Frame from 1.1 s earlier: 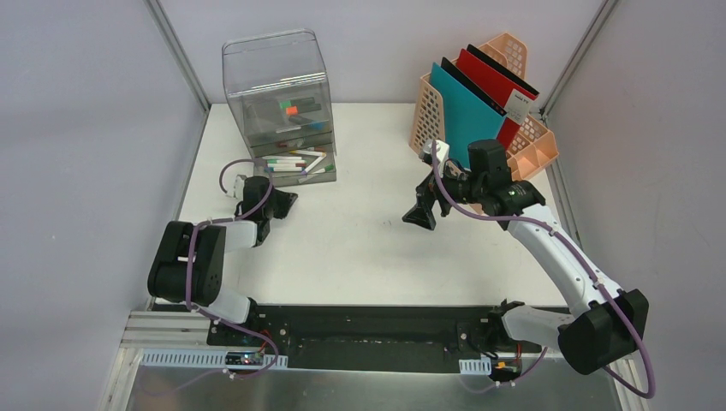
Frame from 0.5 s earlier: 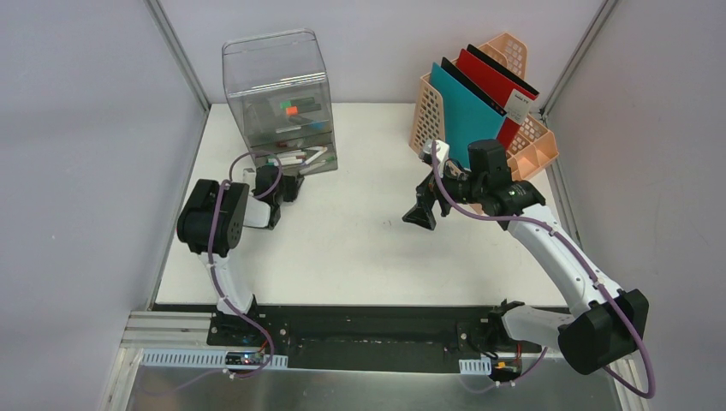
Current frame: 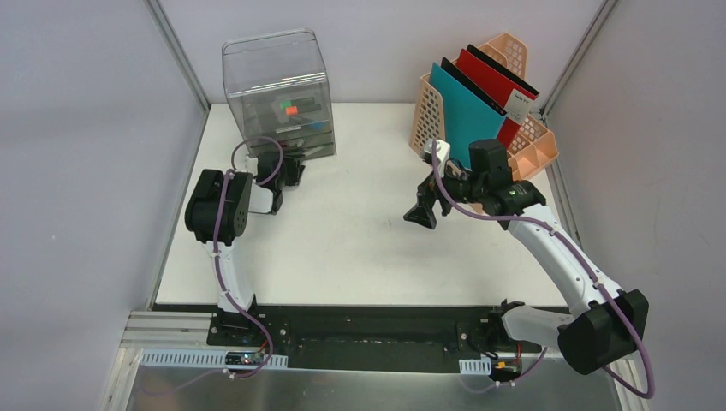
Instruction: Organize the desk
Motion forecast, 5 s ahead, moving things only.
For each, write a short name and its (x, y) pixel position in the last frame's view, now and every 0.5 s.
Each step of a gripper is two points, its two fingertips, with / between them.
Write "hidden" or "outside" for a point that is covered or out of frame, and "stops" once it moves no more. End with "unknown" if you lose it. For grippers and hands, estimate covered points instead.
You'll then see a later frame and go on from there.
robot's left gripper: (302, 164)/(302, 155) (300, 163)/(301, 151) (303, 172)/(306, 161) (273, 152)/(289, 147) (280, 162)/(300, 172) (274, 179)/(300, 197) (274, 151)/(301, 164) (263, 133)/(291, 150) (269, 149)/(295, 163) (283, 157)/(306, 173) (282, 160)/(305, 183)
robot's right gripper: (404, 216)/(417, 190) (408, 212)/(422, 187) (414, 208)/(429, 184) (432, 195)/(449, 173) (446, 175)/(469, 152) (477, 127)/(502, 112) (499, 105)/(531, 94) (498, 117)/(530, 106) (487, 133)/(513, 124) (486, 135)/(508, 127) (493, 140)/(517, 129)

